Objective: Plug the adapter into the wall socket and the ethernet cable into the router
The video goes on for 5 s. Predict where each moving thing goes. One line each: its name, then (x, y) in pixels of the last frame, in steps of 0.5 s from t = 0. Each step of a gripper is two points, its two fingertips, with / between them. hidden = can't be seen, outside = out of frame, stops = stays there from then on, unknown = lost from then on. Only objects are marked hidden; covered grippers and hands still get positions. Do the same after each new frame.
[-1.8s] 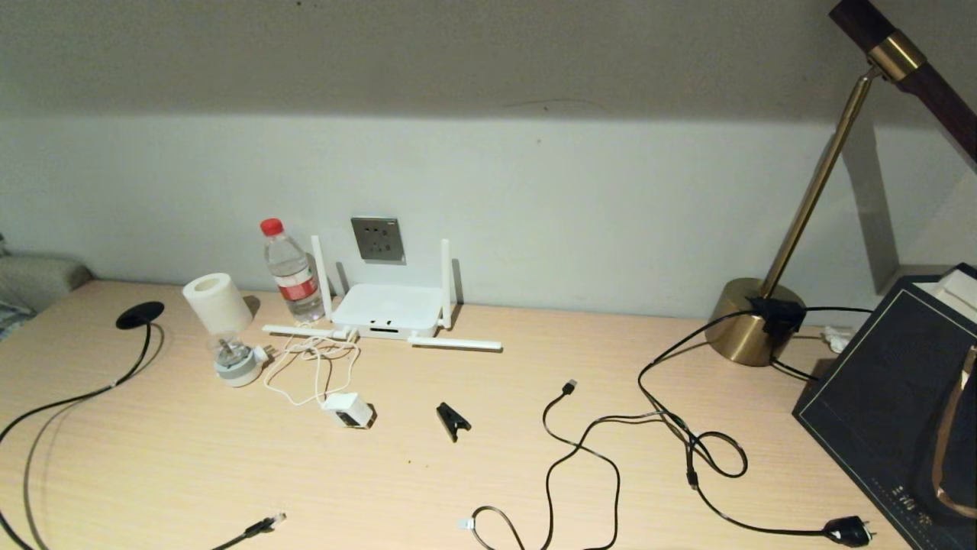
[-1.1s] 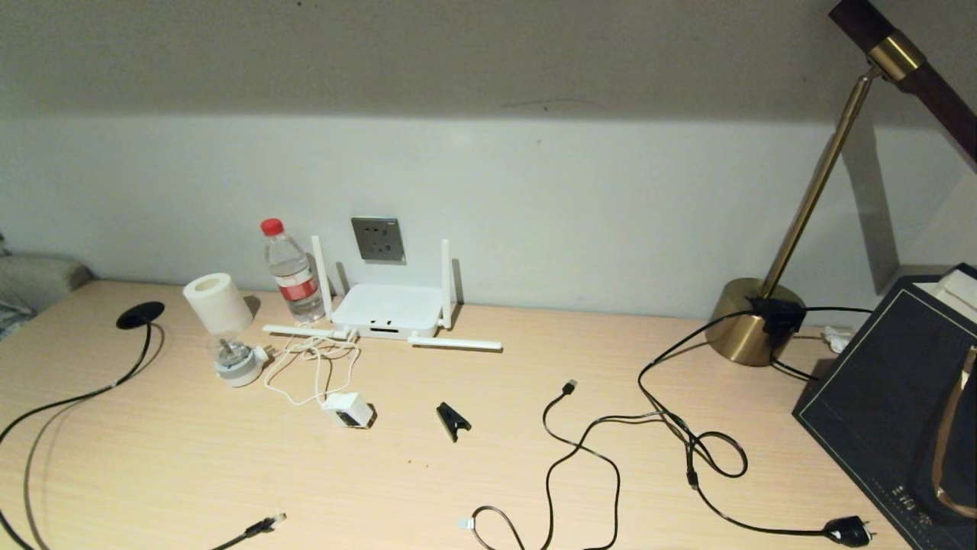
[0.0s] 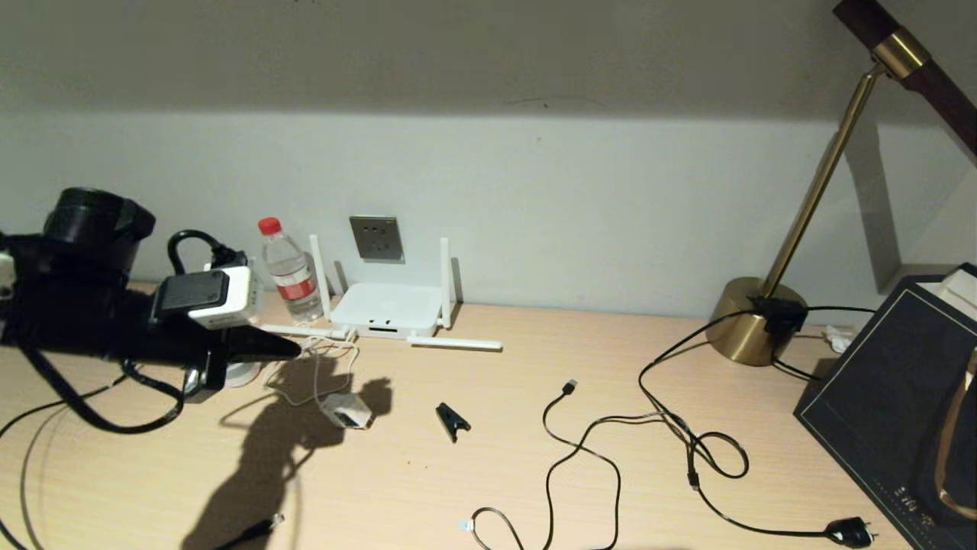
white power adapter: (348, 409) (348, 409) (348, 409) (348, 409) (348, 409) (348, 409) (348, 409) (348, 409) (348, 409) (330, 400) (306, 387)
robot's left gripper: (294, 350)/(294, 352) (302, 341)/(288, 377) (322, 347)/(298, 403) (354, 363)/(323, 426) (352, 372)/(319, 437) (358, 381)/(326, 445) (363, 382)/(332, 443) (363, 383)/(335, 444) (363, 384)/(335, 445) (360, 403)/(348, 430) (354, 402)/(347, 419)

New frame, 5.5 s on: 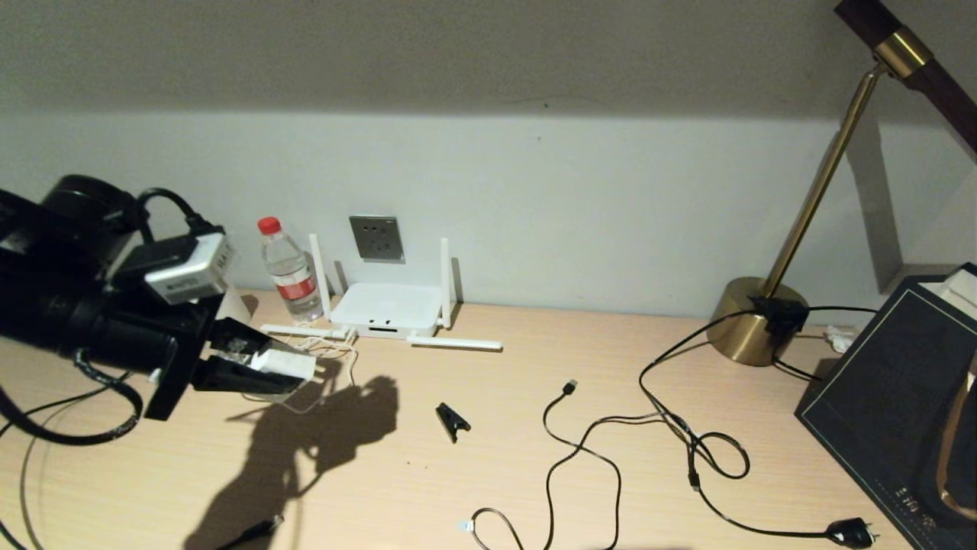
white power adapter: (281, 373) (209, 352) (282, 303) (310, 266) (323, 249) (334, 254) (342, 259) (348, 257) (354, 256) stops
robot's left gripper: (298, 358)/(295, 379) (235, 333)/(238, 339) (278, 298)/(292, 293) (316, 262)/(332, 264) (322, 240)/(339, 242) (334, 246)/(350, 248) (339, 249)/(355, 250) (349, 250)/(364, 251) (355, 250)/(369, 251) (357, 245)/(371, 246) (359, 244)/(373, 245)

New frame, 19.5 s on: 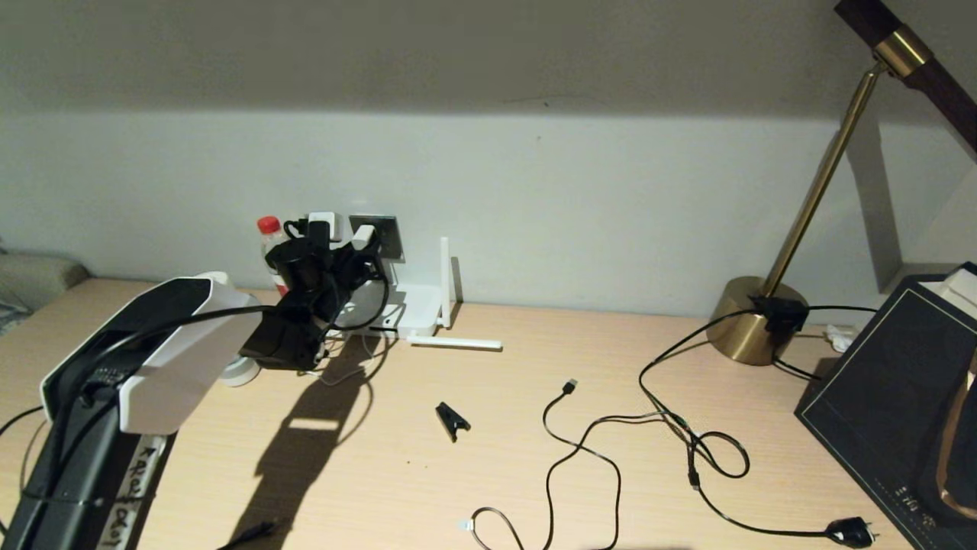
robot's left gripper: (363, 234)/(376, 235) (362, 233)/(376, 233) (364, 232)/(377, 232) (363, 229)/(377, 229) (364, 230)/(378, 230) (368, 230)/(381, 230) (357, 226)/(393, 226) (341, 236)/(390, 239) (292, 145)/(359, 161) (247, 330)/(288, 403) (213, 430)/(189, 536)

